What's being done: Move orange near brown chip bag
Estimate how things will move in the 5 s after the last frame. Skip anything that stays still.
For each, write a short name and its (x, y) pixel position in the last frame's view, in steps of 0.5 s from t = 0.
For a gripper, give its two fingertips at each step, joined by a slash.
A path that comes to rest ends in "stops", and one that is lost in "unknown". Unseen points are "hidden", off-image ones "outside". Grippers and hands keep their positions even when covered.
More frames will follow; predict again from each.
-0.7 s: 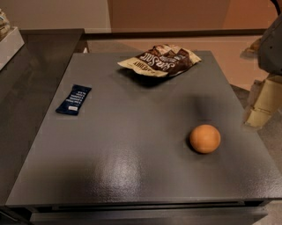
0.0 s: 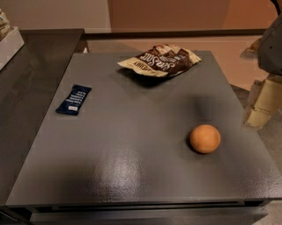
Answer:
orange: (205, 139) (205, 139) (205, 139) (205, 139) (205, 139) (205, 139) (205, 139) (205, 136) (206, 129) (206, 116) (204, 92)
robot gripper: (249, 128)/(243, 55) (239, 141)/(230, 68) (229, 154)/(217, 81) (220, 165)/(207, 93) (218, 170)/(207, 99) (216, 173)/(204, 104) (211, 171)/(202, 110) (206, 162)/(200, 114) (205, 148)/(201, 113) (204, 131)/(201, 104) (202, 107)/(201, 82)

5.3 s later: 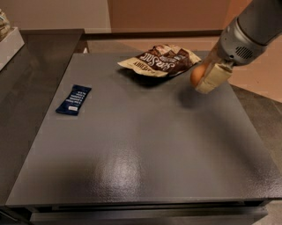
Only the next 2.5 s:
orange: (203, 77) (199, 69) (196, 67) (193, 69) (192, 73) (191, 76)
robot gripper: (200, 91)/(200, 68) (196, 81)/(197, 61) (191, 78)/(194, 59) (187, 79)/(192, 61) (185, 83)/(191, 65) (185, 86)/(190, 68)

